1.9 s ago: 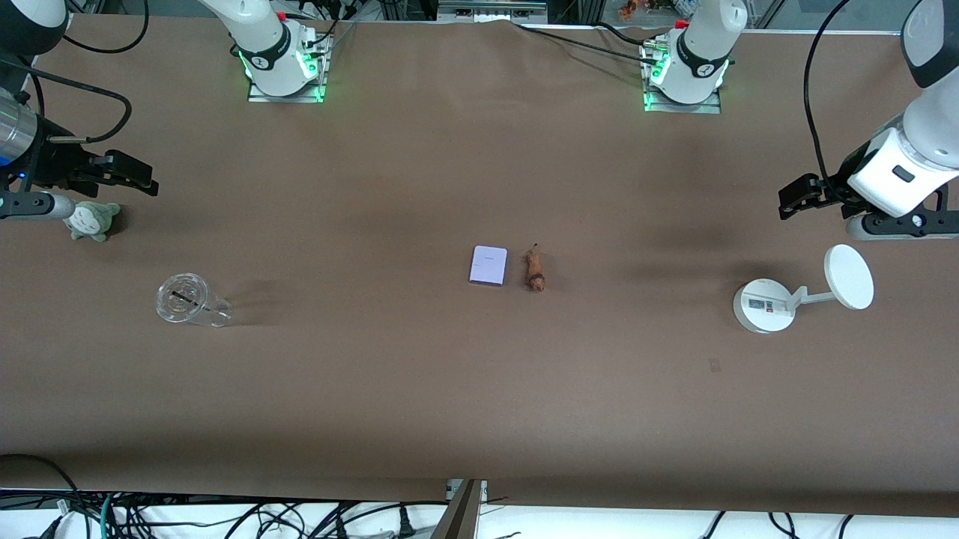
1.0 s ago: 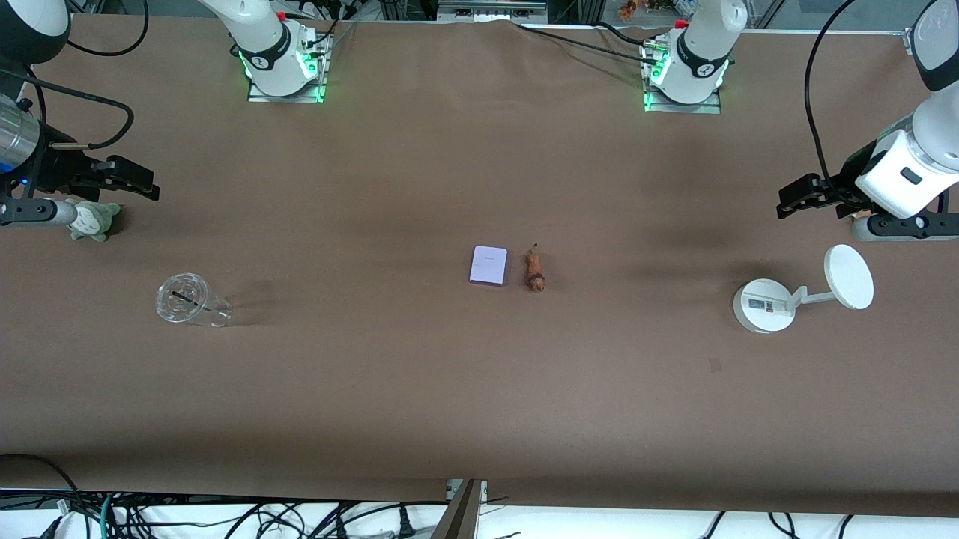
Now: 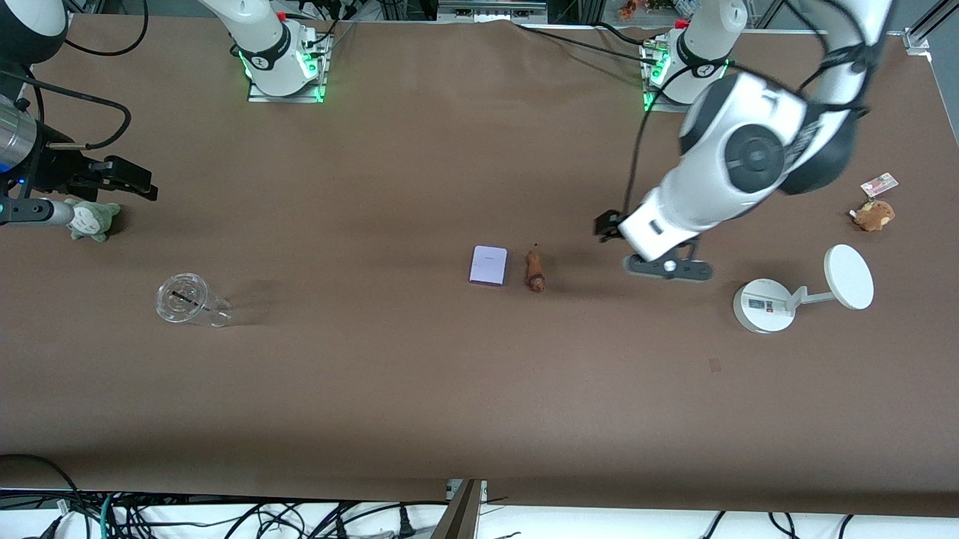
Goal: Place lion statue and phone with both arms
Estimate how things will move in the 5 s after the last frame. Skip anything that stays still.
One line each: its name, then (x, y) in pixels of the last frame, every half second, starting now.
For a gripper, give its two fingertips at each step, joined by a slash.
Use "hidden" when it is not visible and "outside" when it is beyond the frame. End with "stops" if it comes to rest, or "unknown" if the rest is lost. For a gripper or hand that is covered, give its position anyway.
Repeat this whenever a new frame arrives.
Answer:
brown lion statue: (535, 269) (535, 269) hidden hidden hidden hidden hidden hidden hidden (703, 301) (703, 301)
robot's left gripper: (607, 237)/(655, 243) (537, 257)/(581, 256) (515, 272)/(555, 271) (514, 271)/(548, 270) (530, 280)/(545, 279) (607, 281)/(624, 280) (701, 284)/(719, 287) (699, 303)/(715, 306) (694, 302)/(712, 305) (689, 297)/(729, 304) (737, 284)/(789, 290)
robot's right gripper: (99, 197)/(153, 196) (98, 197)/(153, 196) (97, 199)/(151, 199) (95, 206)/(149, 207) (108, 213)/(160, 215) (174, 250)/(223, 254) (327, 273)/(373, 276) (422, 271)/(462, 280) (465, 261)/(502, 272) (474, 252)/(511, 261) (475, 254)/(508, 261)

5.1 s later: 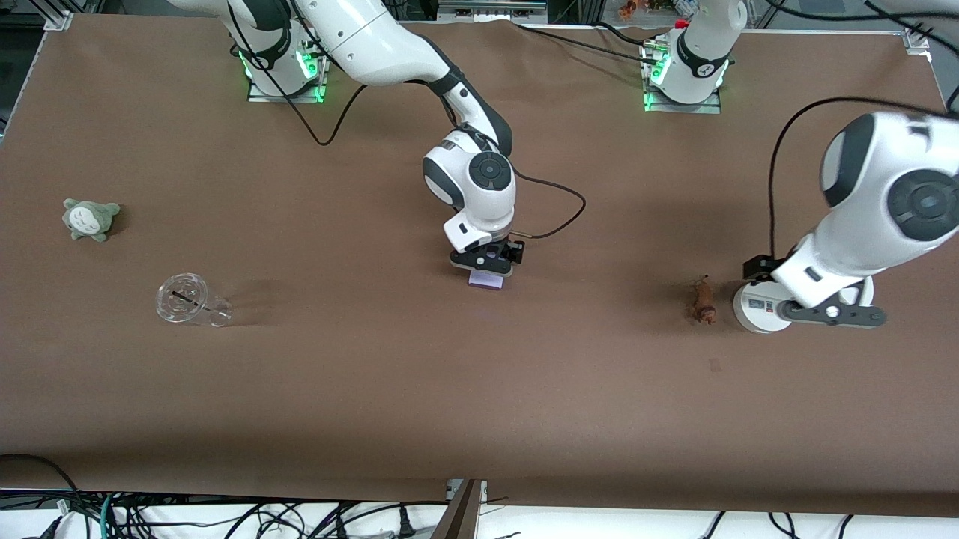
lavender folded phone: (487, 269) (459, 294) (363, 320) (300, 322) (276, 315) stops
robot's left gripper: (754, 280)/(809, 284) (798, 262)/(860, 262) (814, 233)/(875, 230) (789, 208)/(849, 206) stops
robot's right gripper: (475, 257)/(507, 264) (442, 279)/(477, 285) (338, 308)/(376, 309) (278, 309)/(314, 308) (257, 302)/(292, 303) (257, 300)/(294, 301) (218, 309)/(262, 309) (123, 297)/(176, 296) (100, 254)/(154, 252) (68, 197)/(126, 195) (70, 186)/(127, 184)

